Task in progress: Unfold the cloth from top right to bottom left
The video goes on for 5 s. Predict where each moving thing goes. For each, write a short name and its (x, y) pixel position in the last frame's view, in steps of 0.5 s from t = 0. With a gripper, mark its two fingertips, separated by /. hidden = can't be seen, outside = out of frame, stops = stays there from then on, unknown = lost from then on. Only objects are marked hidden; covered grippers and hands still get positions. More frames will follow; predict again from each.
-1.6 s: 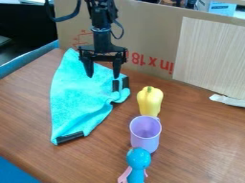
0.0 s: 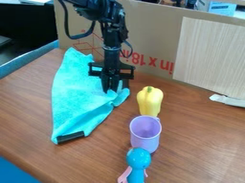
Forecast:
turquoise cloth: (83, 96) (83, 95) (82, 95) (82, 95) (77, 95) (57, 96) (42, 97) (33, 97) (31, 98) (30, 98) (29, 99)
black robot gripper: (106, 93)/(114, 93) (94, 86)/(101, 84) (75, 78)/(83, 76) (57, 83)/(65, 82) (41, 92)/(48, 91) (16, 97)/(23, 96) outside outside outside outside outside

